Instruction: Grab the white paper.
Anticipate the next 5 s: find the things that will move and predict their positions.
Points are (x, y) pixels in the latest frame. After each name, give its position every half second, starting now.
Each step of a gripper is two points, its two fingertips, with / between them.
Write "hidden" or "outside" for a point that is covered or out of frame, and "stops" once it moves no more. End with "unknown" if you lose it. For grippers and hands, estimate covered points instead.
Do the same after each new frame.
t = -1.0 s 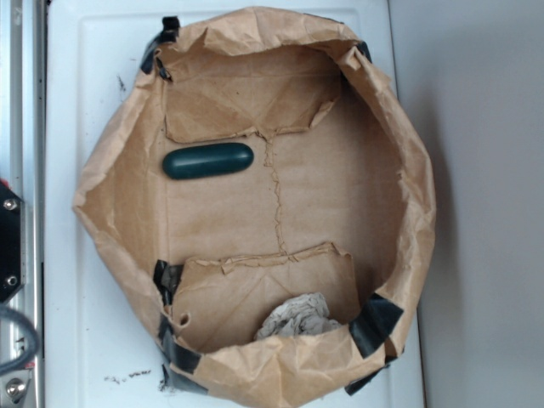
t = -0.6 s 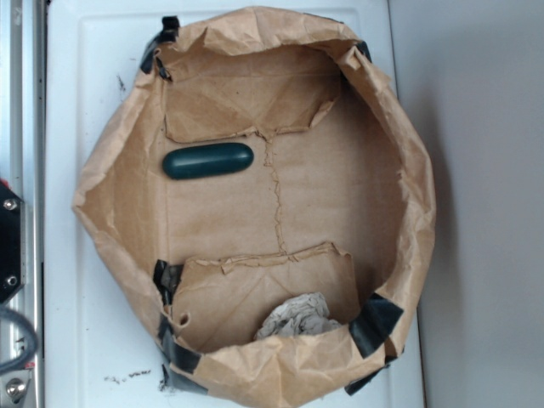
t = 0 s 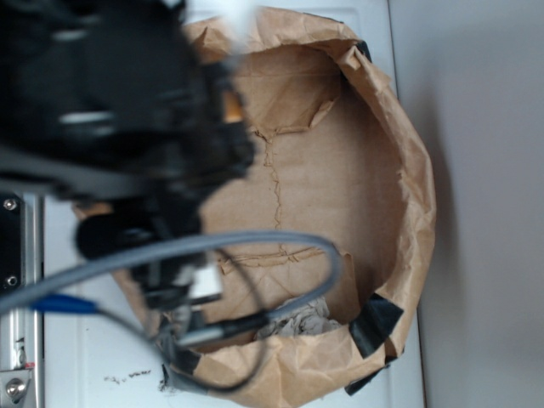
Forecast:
crumpled white paper: (298, 324) (298, 324) (298, 324) (298, 324) (298, 325) (300, 330) (304, 349) (304, 350) (297, 333) (298, 334) (308, 339)
black robot gripper: (202, 310)/(183, 153) (230, 311)/(214, 167) (252, 316)/(244, 196) (274, 322)/(273, 225) (289, 327)/(292, 248) (295, 337)/(298, 266) (302, 364)/(308, 302) (301, 359)/(300, 305) (274, 299)/(257, 217) (269, 256)/(254, 176) (291, 345)/(293, 272)

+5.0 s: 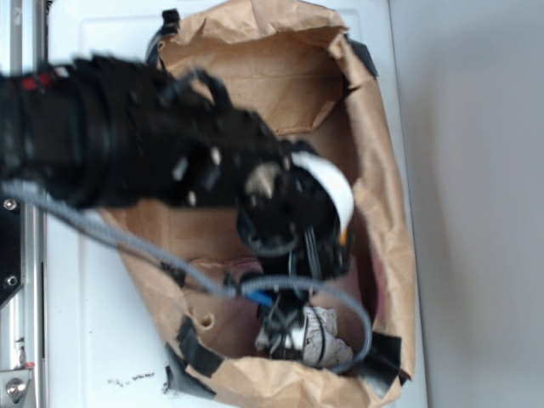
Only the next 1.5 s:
black robot gripper: (291, 345)/(293, 272) (293, 357)/(298, 310) (290, 350)/(294, 310) (288, 343)/(290, 310)

